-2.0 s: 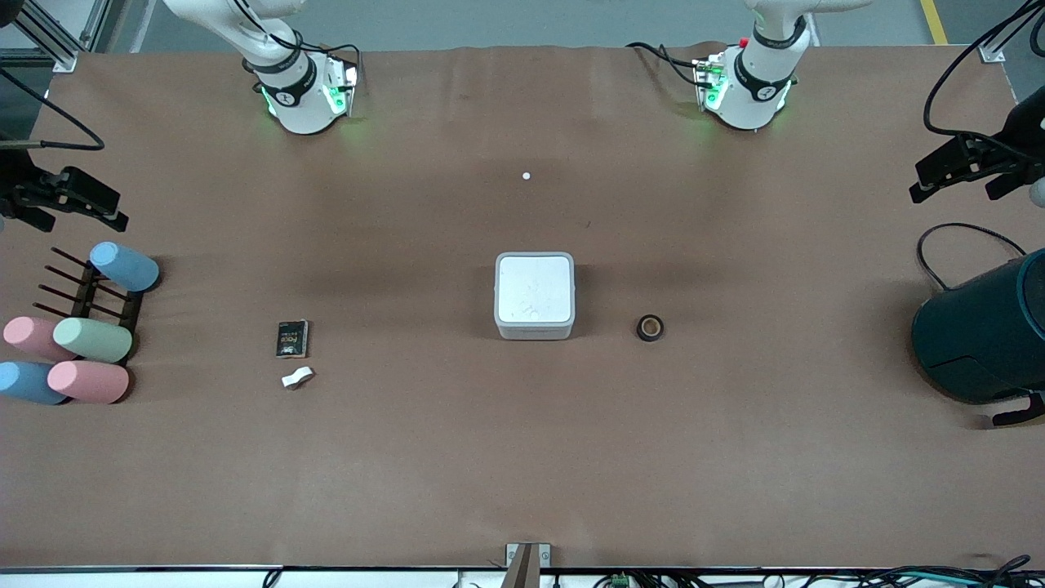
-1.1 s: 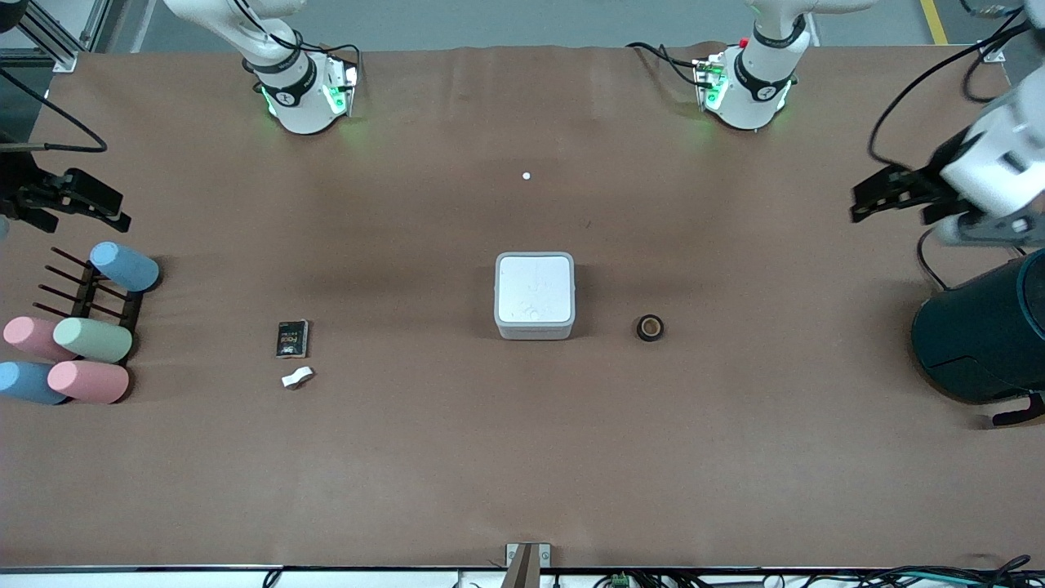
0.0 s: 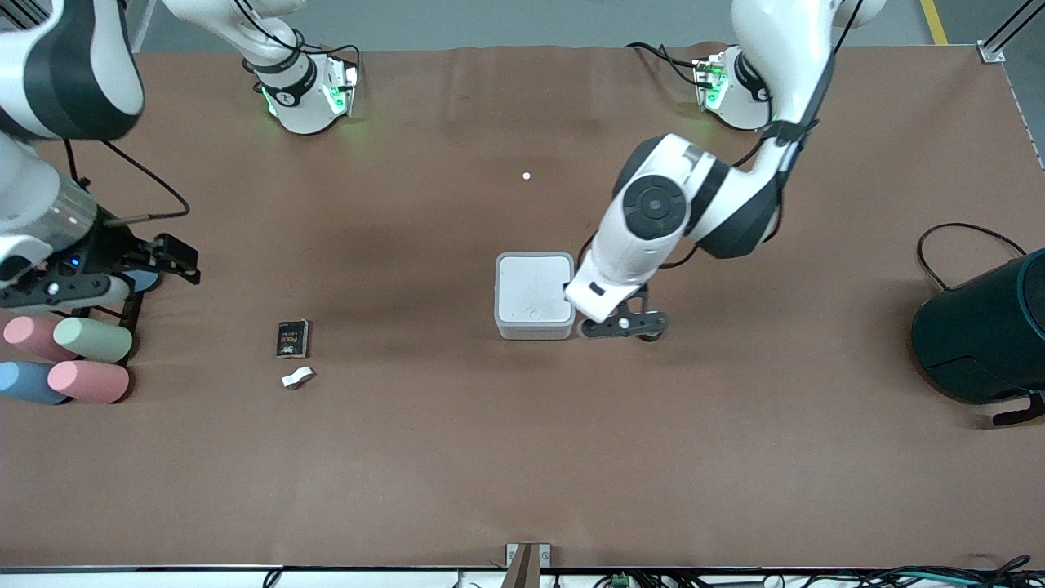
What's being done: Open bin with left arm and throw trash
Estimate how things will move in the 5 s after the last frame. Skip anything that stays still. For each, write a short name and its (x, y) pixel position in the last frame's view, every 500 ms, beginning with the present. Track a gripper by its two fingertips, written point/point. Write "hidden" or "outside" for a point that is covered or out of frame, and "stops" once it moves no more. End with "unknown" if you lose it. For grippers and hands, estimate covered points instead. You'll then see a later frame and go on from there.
crumpled white scrap: (297, 377) (297, 377) (297, 377) (297, 377) (297, 377) (297, 377) (297, 377) (298, 376) (302, 377) (334, 369) (390, 353)
robot's left gripper: (595, 302)/(595, 302) (545, 303)/(545, 303) (537, 313)/(537, 313) (537, 312)/(538, 312) (612, 323)/(619, 322) (636, 336)/(676, 332) (628, 331)/(671, 327) (628, 321)/(669, 317) (632, 321)/(671, 317) (640, 322)/(664, 320) (662, 328)/(689, 327)
robot's right gripper: (134, 286)/(194, 278) (175, 335)/(229, 318) (212, 370)/(260, 349) (245, 381)/(286, 359) (263, 386)/(293, 369) (272, 386)/(296, 373) (276, 385)/(297, 374) (282, 384)/(294, 377) (288, 382)/(290, 380) (307, 373)/(309, 372) (353, 355)/(355, 355)

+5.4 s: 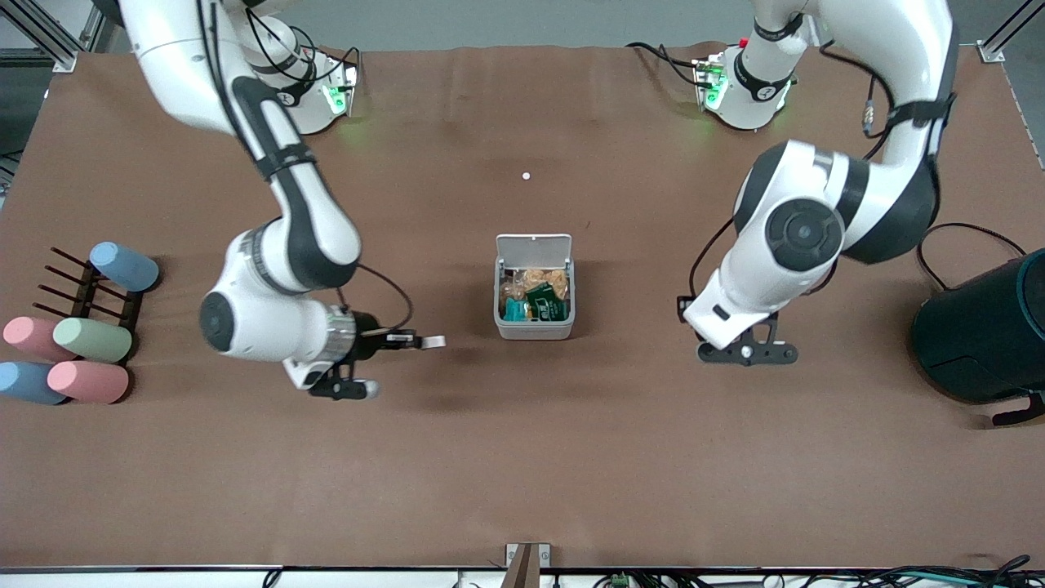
robot's left gripper: (696, 319)/(727, 320) (698, 318)/(728, 317) (681, 315)/(710, 313) (637, 309)/(665, 305) (553, 305)/(579, 298) (523, 291)/(548, 284) (522, 297)/(547, 291) (517, 310)/(561, 297) (596, 317)/(647, 300) (727, 294)/(784, 276) (857, 259)/(923, 248)
robot's right gripper: (418, 341)/(420, 341) (493, 306)/(496, 306) (510, 291)/(528, 293) (431, 315)/(473, 318) (329, 340)/(374, 349) (296, 348)/(342, 350) (273, 345)/(318, 343) (257, 346)/(301, 341) (263, 346)/(305, 340) (270, 344)/(308, 339) (280, 344)/(306, 341)

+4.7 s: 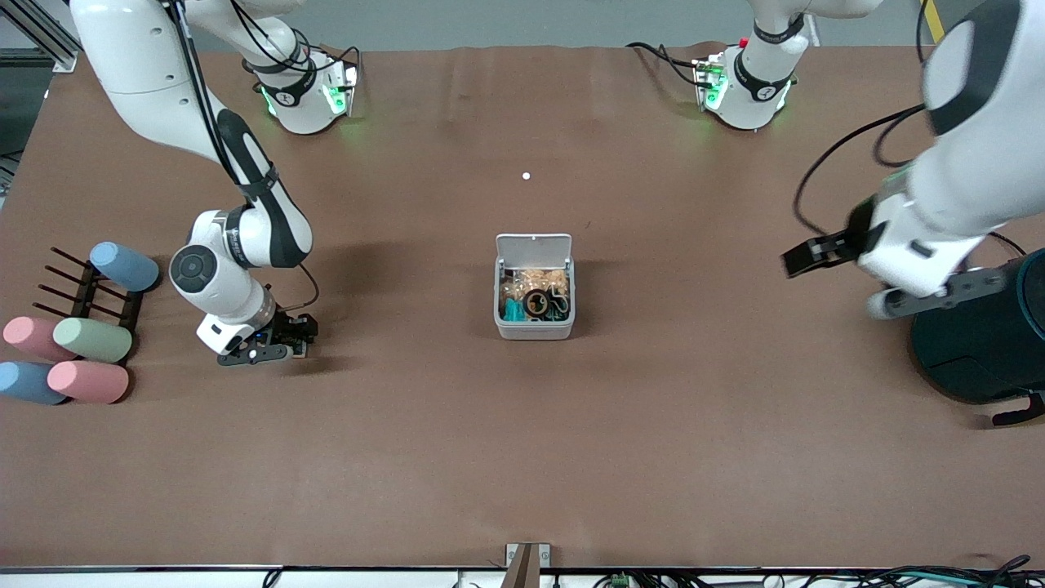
small black packet: (292, 338) (299, 337) (346, 331) (418, 313) (457, 302) (497, 290) (526, 281) (521, 279) stops
robot's left gripper: (793, 271)/(855, 255) (877, 248)/(944, 238) (862, 213)/(929, 207) (865, 213)/(932, 206) (883, 207)/(955, 204) (899, 197)/(973, 193) (889, 199)/(959, 195) (881, 211)/(950, 208) (880, 211)/(949, 208) (881, 211)/(951, 208) (888, 211)/(958, 207)
robot's right gripper: (276, 344)/(309, 339) (287, 342)/(309, 339) (333, 336)/(354, 335) (432, 309)/(453, 313) (494, 286)/(515, 292) (508, 281)/(530, 286) (502, 282)/(542, 291) (444, 300)/(487, 311) (308, 325)/(357, 329) (188, 291)/(246, 300) (75, 252)/(140, 259)

